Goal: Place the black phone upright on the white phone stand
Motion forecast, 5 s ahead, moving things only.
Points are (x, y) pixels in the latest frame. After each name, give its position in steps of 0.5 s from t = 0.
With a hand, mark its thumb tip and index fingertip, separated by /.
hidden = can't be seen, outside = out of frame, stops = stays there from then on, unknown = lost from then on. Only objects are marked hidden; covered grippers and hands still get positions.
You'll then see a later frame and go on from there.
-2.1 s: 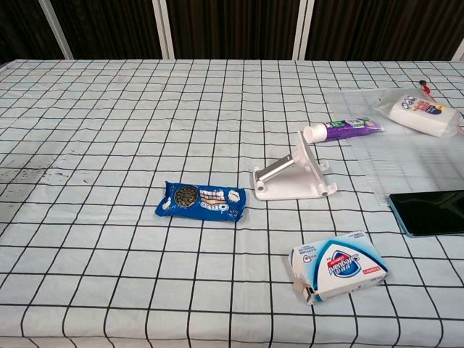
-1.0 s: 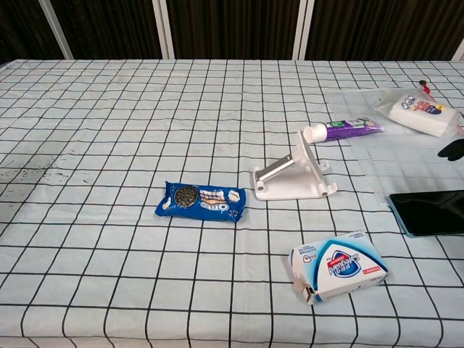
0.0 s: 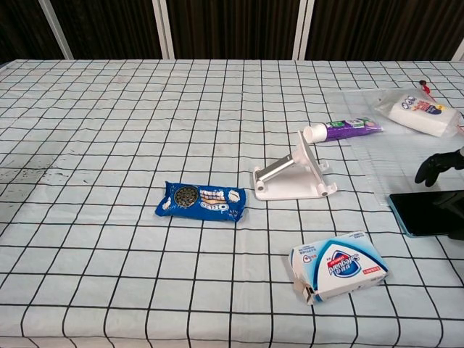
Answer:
black phone with blue edges: (444, 213) (444, 213) (444, 213) (444, 213) (445, 214) (443, 204) (432, 167) (405, 103) (365, 95) (339, 106) (327, 111)
black five-fingered robot hand: (447, 235)/(416, 182) (443, 237)/(413, 184) (448, 236)/(420, 186) (451, 239)/(427, 193) (451, 239)/(428, 195) (446, 228)/(425, 183) (430, 189)/(415, 144) (398, 114)/(394, 80) (360, 105)/(361, 74) (336, 114)/(336, 85) (326, 116)/(326, 90)

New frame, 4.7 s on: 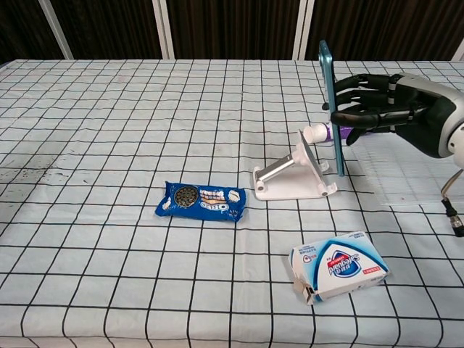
black phone with blue edges: (332, 110) (324, 111) (319, 114) (316, 118) (316, 125) (316, 129) (316, 134) (316, 137) (304, 140) stops
black five-fingered robot hand: (331, 117)/(330, 89) (323, 115)/(323, 91) (318, 116)/(318, 93) (314, 120)/(315, 98) (314, 127)/(315, 104) (314, 133)/(314, 109) (313, 140)/(313, 114) (313, 145)/(312, 117) (310, 150)/(319, 104) outside outside

